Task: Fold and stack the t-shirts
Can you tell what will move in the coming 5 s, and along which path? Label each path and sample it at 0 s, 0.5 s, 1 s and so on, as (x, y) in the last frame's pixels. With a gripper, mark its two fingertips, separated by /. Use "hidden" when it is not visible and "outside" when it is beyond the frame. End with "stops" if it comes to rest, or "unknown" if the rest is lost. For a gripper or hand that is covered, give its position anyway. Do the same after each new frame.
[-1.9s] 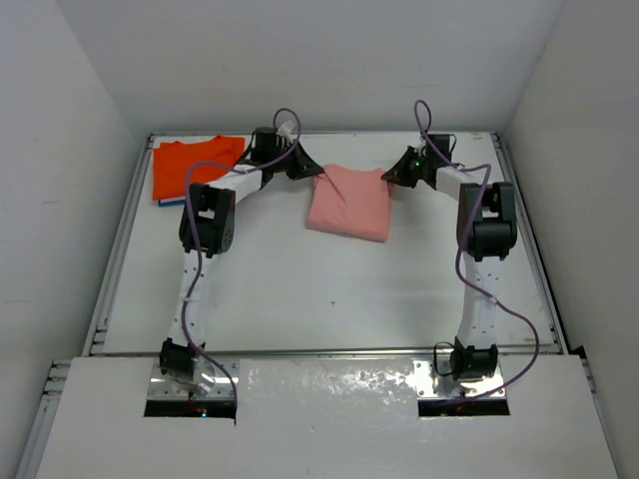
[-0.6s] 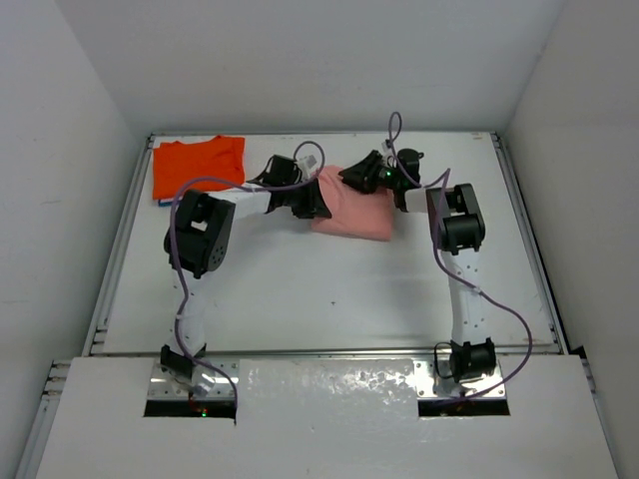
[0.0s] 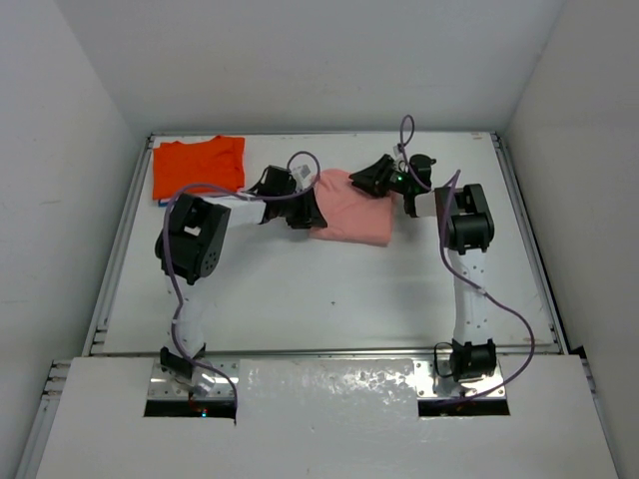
robot's left gripper: (317, 226)/(326, 225) (324, 172)/(331, 171) (335, 188)/(340, 186) (322, 175)/(328, 172) (314, 167)/(321, 165) (321, 222)/(326, 221) (322, 187)/(327, 186) (312, 209)/(317, 207) (308, 182)/(315, 180) (315, 180)/(321, 178) (313, 191)/(319, 190)
robot's right gripper: (351, 177)/(354, 182) (357, 179)/(359, 184) (367, 182)/(369, 187) (374, 183)/(377, 188) (376, 175)/(379, 180) (364, 197)/(367, 203) stops

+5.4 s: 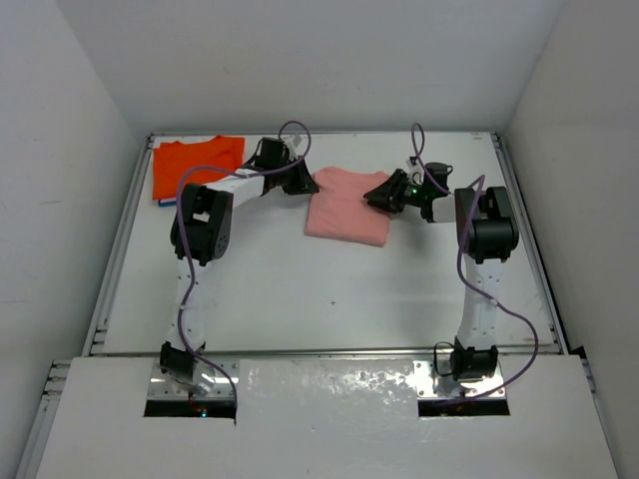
robot's left gripper: (315, 191)/(319, 190) (314, 189)/(316, 188) (309, 187)/(315, 186) (307, 153)/(313, 151) (326, 163)/(329, 162) (326, 184)/(330, 183) (309, 163)/(321, 159) (287, 208)/(303, 204) (295, 213)/(310, 208) (305, 204)/(320, 198) (311, 203)/(327, 197)
robot's right gripper: (365, 196)/(369, 201) (365, 195)/(369, 201) (365, 195)/(368, 201) (366, 197)/(370, 202) (360, 204)/(363, 209) (358, 231)/(363, 236) (362, 232)/(368, 236) (382, 204)/(393, 210) (389, 201)/(401, 207) (392, 198)/(403, 203) (393, 197)/(404, 202)

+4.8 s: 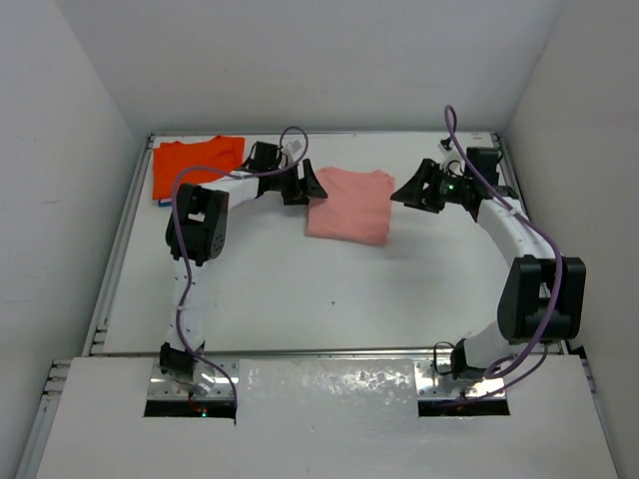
pink t-shirt: (349, 206) (351, 207) (347, 192) (326, 184) (285, 164) (227, 158) (217, 170) (218, 169) stops
robot's left gripper: (311, 203)/(327, 197) (320, 208)/(324, 206) (324, 186)/(326, 185) (302, 171)/(304, 170) (267, 149)/(269, 147) (203, 142)/(205, 140) (157, 173)/(167, 159) (181, 160)/(191, 148) (193, 145)/(202, 135) (166, 157)/(181, 146) (199, 146)/(203, 143)

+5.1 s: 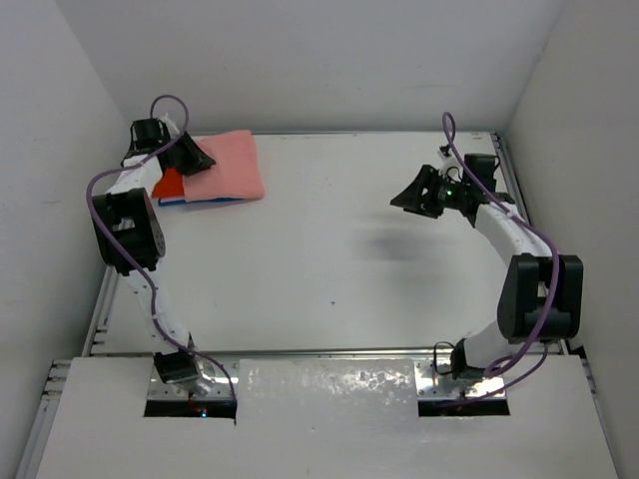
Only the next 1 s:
robot's left gripper: (208, 165)/(213, 161) (185, 161)/(196, 151) (202, 158)/(227, 141)
robot's right gripper: (392, 202)/(404, 207) (394, 201)/(405, 206) (398, 208)/(423, 219)

